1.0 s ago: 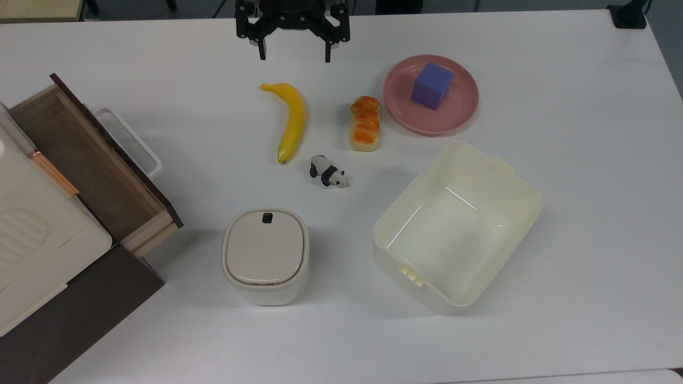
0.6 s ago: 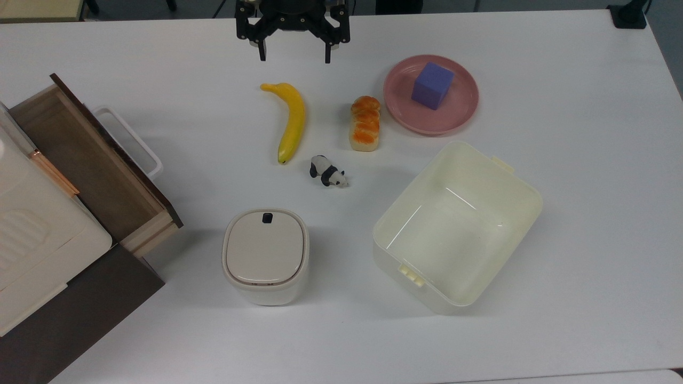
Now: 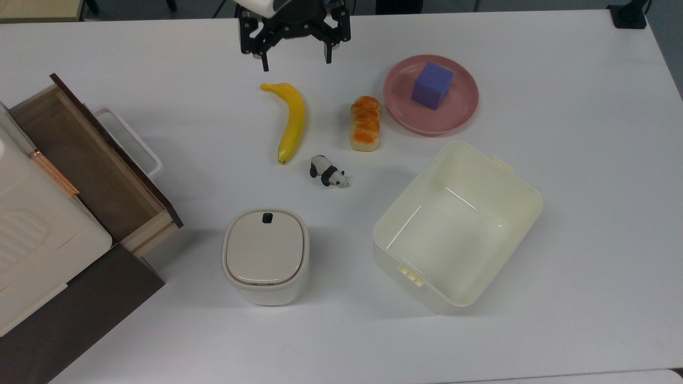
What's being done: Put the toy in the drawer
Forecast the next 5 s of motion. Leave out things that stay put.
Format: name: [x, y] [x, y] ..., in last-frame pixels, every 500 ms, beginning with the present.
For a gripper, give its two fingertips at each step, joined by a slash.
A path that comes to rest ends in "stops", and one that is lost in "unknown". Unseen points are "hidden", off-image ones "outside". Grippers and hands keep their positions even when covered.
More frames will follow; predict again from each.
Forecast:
black and white panda toy: [329, 172] [329, 172] [328, 172] [327, 171] [327, 173] [309, 164] [230, 155] [149, 153] [95, 151] [88, 168] [89, 169]
gripper: [267, 66]/[324, 59] [277, 104]/[324, 84] [290, 147]/[331, 124] [300, 169]/[333, 148] [310, 172]/[325, 161] [298, 167]/[316, 157] [204, 151]/[228, 145] [123, 147]/[151, 144] [72, 144]/[102, 142] [55, 141]/[110, 139] [88, 152]/[143, 150]

